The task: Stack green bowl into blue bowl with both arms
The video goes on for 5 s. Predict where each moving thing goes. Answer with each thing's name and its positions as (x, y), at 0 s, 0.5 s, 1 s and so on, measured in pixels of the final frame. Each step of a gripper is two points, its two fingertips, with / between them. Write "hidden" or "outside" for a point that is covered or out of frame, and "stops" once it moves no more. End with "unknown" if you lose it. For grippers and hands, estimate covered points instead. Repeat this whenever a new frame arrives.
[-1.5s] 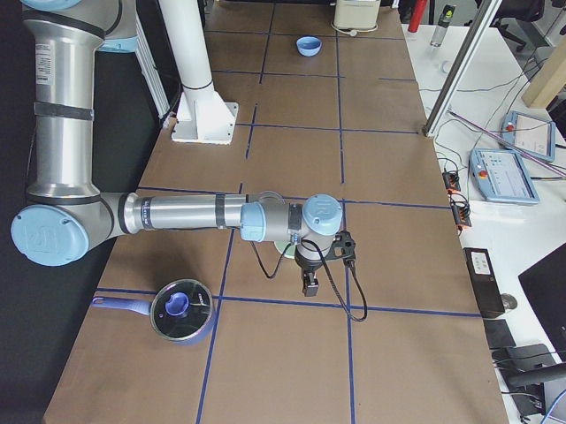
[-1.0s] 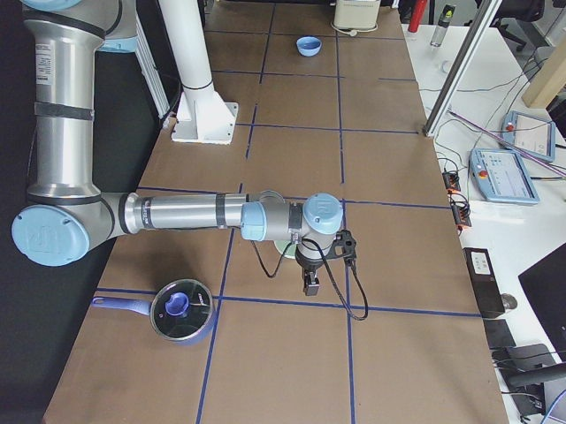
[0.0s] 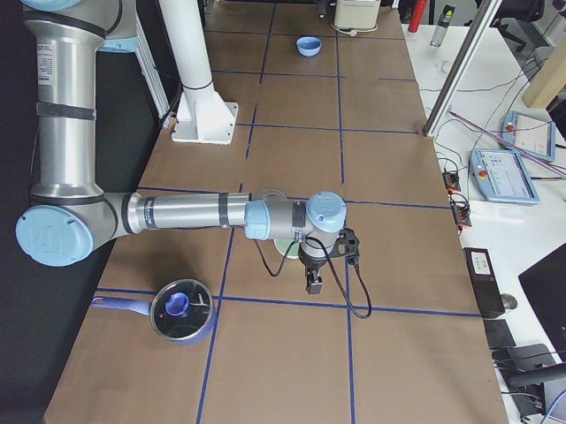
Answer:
blue bowl: (309, 46) (309, 46) (309, 47) (318, 55) (325, 64) (321, 88) (317, 112) (316, 120) stops
robot's left gripper: (324, 20)/(323, 27) (313, 40)/(313, 48) (312, 47)/(312, 49) (323, 49)/(323, 49) (321, 89)/(321, 90) (316, 115)/(316, 116) (314, 116)/(315, 116) (315, 98)/(317, 105) (328, 46)/(326, 55) (326, 5)/(322, 13) (321, 1)/(317, 7)
robot's right gripper: (305, 259)/(309, 288) (305, 259)/(309, 288) (305, 259)/(310, 288) (305, 258)/(310, 288) (305, 259)/(309, 289) (304, 260)/(308, 289) (304, 260)/(308, 289) (305, 259)/(310, 288) (310, 254)/(315, 283) (316, 240)/(322, 268) (297, 252)/(298, 280)

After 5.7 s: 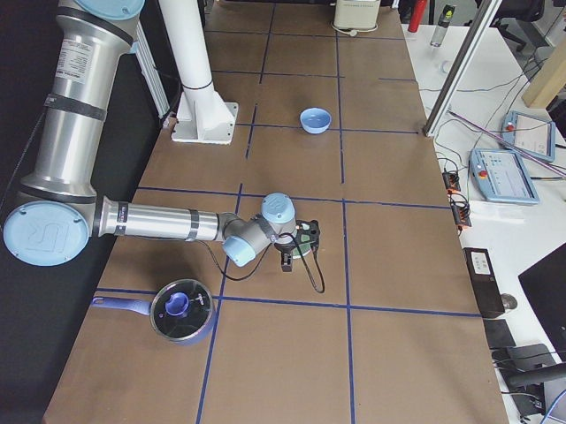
green bowl: (294, 239) (300, 228) (306, 217) (313, 174) (320, 112) (317, 113) stops
robot's right gripper: (290, 244)/(290, 268) (292, 252)/(292, 262) (302, 238)/(302, 239) (324, 164)/(324, 165) (316, 124)/(315, 125) (312, 125)/(312, 126) (311, 128)/(311, 129) (314, 128)/(313, 131) (335, 126)/(332, 140) (358, 173)/(363, 193) (337, 240)/(347, 267)

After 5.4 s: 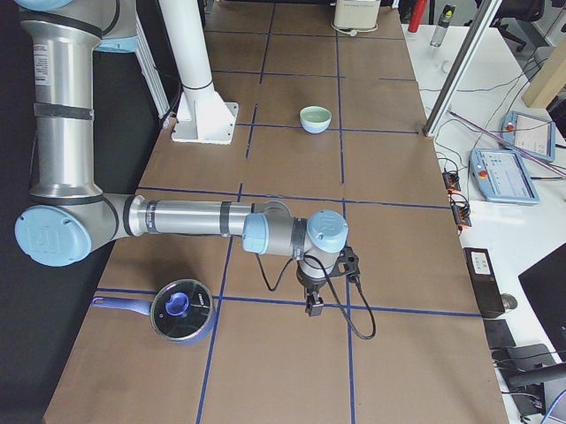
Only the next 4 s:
robot's right gripper: (302, 279)/(309, 310) (294, 286)/(298, 318) (296, 284)/(301, 315) (296, 284)/(301, 314) (298, 282)/(304, 313) (299, 284)/(306, 315) (299, 284)/(306, 314) (299, 281)/(305, 311) (298, 279)/(304, 310)

